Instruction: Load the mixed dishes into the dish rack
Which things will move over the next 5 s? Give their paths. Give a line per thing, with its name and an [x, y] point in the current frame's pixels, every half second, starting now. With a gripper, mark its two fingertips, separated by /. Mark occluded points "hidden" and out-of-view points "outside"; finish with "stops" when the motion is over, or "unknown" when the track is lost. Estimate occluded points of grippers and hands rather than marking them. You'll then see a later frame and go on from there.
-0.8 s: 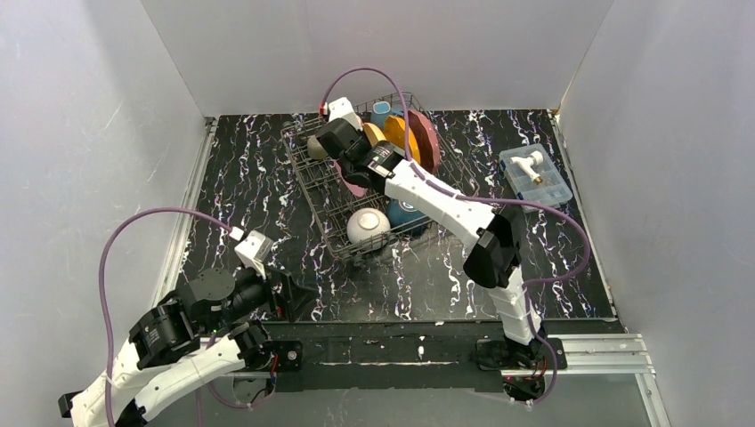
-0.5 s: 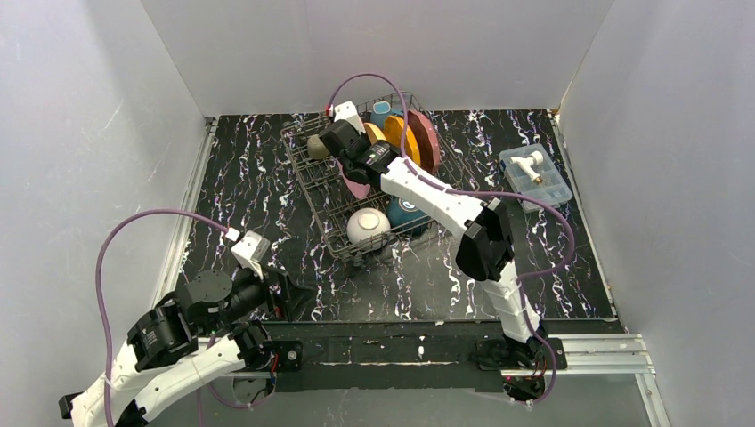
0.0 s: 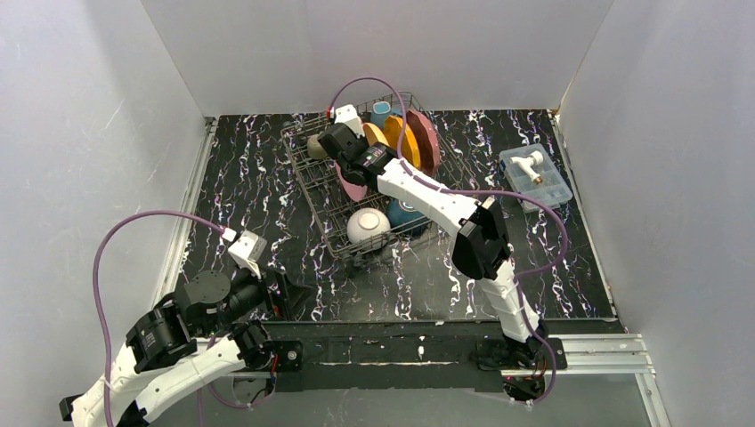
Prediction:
robot's right gripper: [359, 161]/[365, 159] [358, 162]/[364, 160] [350, 168]/[361, 165] [343, 171]/[361, 165] [340, 169]/[360, 163] [333, 172]/[357, 164] [332, 171]/[356, 164] [334, 165]/[359, 158] [335, 164]/[361, 156] [339, 162]/[364, 154] [332, 165]/[358, 156]

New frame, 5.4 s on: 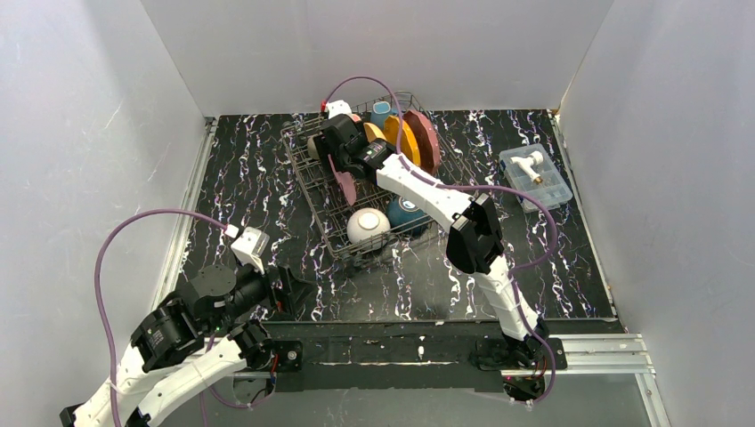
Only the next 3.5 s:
robot's right gripper: [328, 162]/[355, 153] [322, 162]/[350, 153] [323, 165]/[351, 155] [325, 160]/[357, 149] [351, 179]/[383, 167] [384, 212]/[416, 198] [403, 252]/[431, 235] [408, 286]/[433, 267]

